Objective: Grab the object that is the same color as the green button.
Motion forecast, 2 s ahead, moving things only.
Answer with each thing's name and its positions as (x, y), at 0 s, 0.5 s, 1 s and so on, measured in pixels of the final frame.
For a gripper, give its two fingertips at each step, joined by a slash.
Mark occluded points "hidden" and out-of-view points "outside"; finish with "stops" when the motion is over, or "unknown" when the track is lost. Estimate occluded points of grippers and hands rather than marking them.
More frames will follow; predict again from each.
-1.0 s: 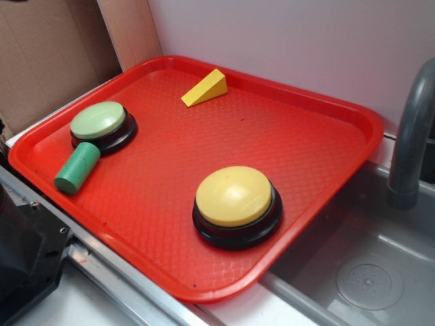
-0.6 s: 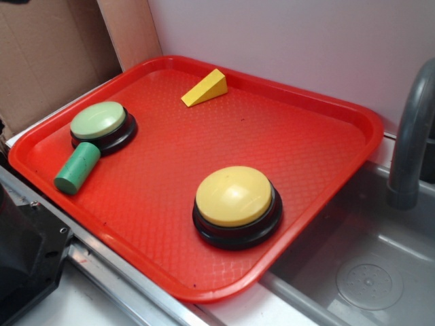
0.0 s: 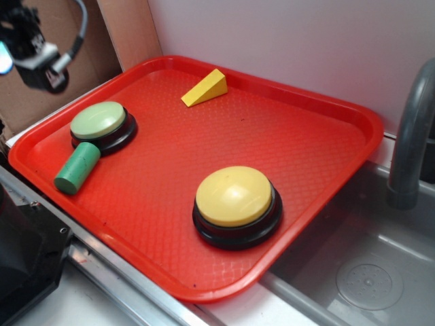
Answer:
green cylinder block: (77, 168) (77, 168) (77, 168) (76, 167) (71, 146)
robot's right gripper: (11, 70)/(55, 84) (29, 122)/(76, 136) (56, 152)/(98, 165) (75, 164)/(106, 172) (67, 149)/(98, 157)

